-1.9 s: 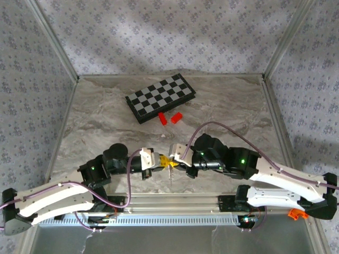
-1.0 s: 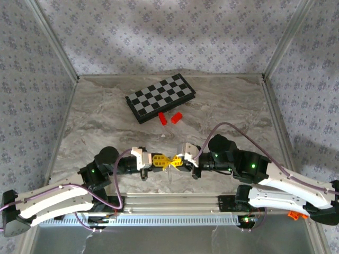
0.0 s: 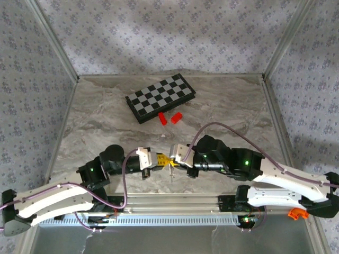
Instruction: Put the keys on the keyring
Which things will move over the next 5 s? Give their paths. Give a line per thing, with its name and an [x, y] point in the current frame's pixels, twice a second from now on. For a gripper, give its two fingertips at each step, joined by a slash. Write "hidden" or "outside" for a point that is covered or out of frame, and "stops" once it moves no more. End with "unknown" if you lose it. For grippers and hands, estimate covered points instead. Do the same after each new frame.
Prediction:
metal keyring plate with small rings: [171, 171] [170, 172] [170, 172] [168, 172] [171, 170] [170, 171] [171, 169] [173, 168] [171, 163] [171, 155] [172, 142]
key with yellow tag: [173, 164] [173, 163] [173, 163] [173, 162] [174, 162] [175, 161] [176, 160] [177, 159] [176, 157] [176, 146] [177, 131]
robot's left gripper: [169, 159]/[169, 159] [169, 158]/[169, 158] [168, 158]/[168, 158] [168, 159]/[168, 159] [168, 159]/[168, 159] [169, 159]/[169, 159] [171, 159]/[171, 159] [171, 158]/[171, 159] [167, 151]/[170, 166] [157, 142]/[167, 164] [152, 140]/[164, 160]
robot's right gripper: [172, 161]/[172, 161] [173, 162]/[173, 159] [172, 161]/[173, 160] [171, 163]/[171, 162] [172, 162]/[172, 162] [175, 161]/[175, 161] [177, 160]/[177, 159] [178, 158]/[178, 158] [175, 156]/[175, 155] [176, 146]/[176, 146] [179, 132]/[180, 132]

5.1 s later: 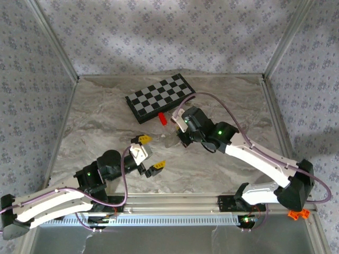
metal keyring plate with small rings: [173, 140] [176, 135] [172, 135] [170, 135] [173, 140] [175, 143] [180, 150] [184, 157] [186, 161] stops
key with yellow tag: [177, 128] [174, 124] [172, 126] [172, 130] [176, 135] [183, 144] [190, 161] [195, 173] [197, 178] [198, 180] [197, 181]
robot's right gripper: [179, 131]/[179, 130] [174, 127]/[174, 127] [173, 128]/[173, 128] [174, 132]/[174, 132] [178, 138]/[178, 138] [185, 146]/[185, 146] [191, 162]/[191, 162] [196, 172]/[196, 172] [198, 177]/[198, 177] [199, 179]/[199, 179] [197, 175]/[206, 174]

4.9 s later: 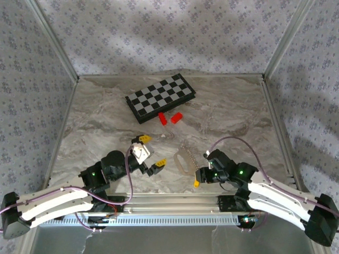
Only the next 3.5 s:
robot's left gripper: [152, 139]/[165, 157] [127, 130]/[147, 139] [103, 136]/[125, 139] [94, 141]/[116, 142] [92, 141]/[113, 141] [91, 138]/[111, 136] [94, 128]/[113, 127] [96, 125]/[115, 124]
robot's right gripper: [197, 176]/[204, 175] [198, 165]/[215, 162] [221, 142]/[241, 143] [236, 139]/[258, 144] [231, 138]/[252, 141] [229, 136]/[248, 138] [225, 125]/[245, 126] [229, 123]/[248, 125]

